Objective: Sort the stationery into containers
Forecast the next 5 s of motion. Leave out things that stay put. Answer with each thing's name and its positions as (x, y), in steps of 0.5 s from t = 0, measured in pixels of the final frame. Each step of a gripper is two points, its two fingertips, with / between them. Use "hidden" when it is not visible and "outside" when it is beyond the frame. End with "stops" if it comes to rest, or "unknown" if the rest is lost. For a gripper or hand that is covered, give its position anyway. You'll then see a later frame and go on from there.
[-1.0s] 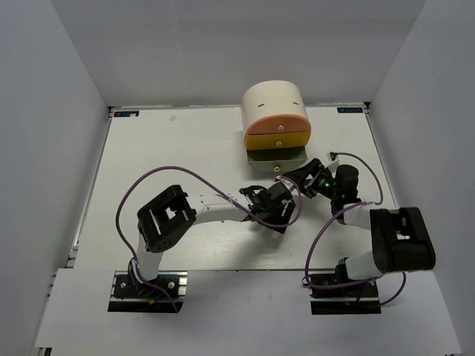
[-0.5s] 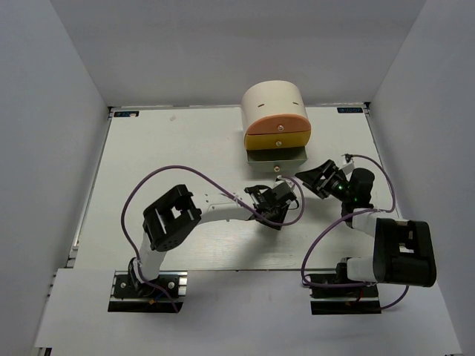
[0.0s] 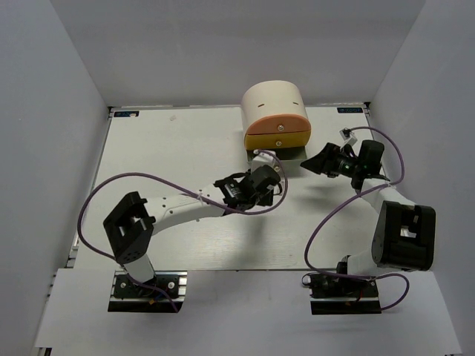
robot's left gripper: (261, 193)/(270, 194) (264, 154)/(273, 154) (261, 151)/(270, 150) (260, 151)/(273, 150) (259, 151)/(276, 150) (217, 183)/(240, 179) (199, 202)/(221, 195) (194, 207)/(216, 199) (191, 209)/(213, 201) (189, 210)/(210, 201) (188, 212)/(209, 202)
robot's right gripper: (302, 164)/(311, 166) (308, 181)/(308, 181) (308, 185)/(308, 185) (305, 188)/(308, 187) (303, 192)/(308, 186) (305, 198)/(305, 179) (297, 196)/(292, 187) (290, 194)/(282, 184) (287, 191)/(279, 182) (286, 193)/(277, 185) (280, 193)/(277, 190)

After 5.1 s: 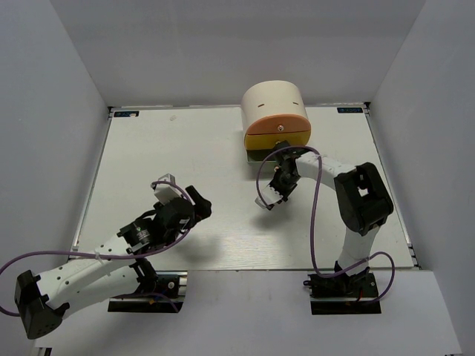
grey-green drawer: (277, 159) (277, 159) (277, 159) (277, 159) (277, 159) (277, 159) (277, 155) (277, 150) (277, 150) (277, 146) (278, 144)
robot's right gripper: (280, 193)/(277, 190) (269, 187)/(266, 183) (266, 166)/(265, 162) (264, 157)/(264, 153) (264, 156)/(264, 155) (263, 168)/(263, 168) (267, 157)/(267, 157) (265, 151)/(265, 151) (266, 160)/(266, 160) (270, 152)/(270, 152) (272, 149)/(272, 149)

